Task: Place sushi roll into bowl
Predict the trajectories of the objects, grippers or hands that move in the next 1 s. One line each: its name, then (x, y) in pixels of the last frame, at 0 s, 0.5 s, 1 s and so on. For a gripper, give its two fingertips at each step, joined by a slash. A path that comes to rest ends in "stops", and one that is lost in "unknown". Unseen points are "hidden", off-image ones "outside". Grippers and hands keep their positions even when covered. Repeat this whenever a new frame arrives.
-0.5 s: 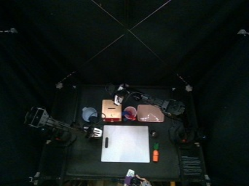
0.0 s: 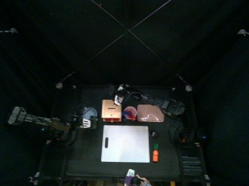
dark green sushi roll: (93, 122) (88, 114) (89, 114)
left gripper: (92, 125)/(93, 119) (88, 118)/(88, 112) (89, 118)/(89, 112)

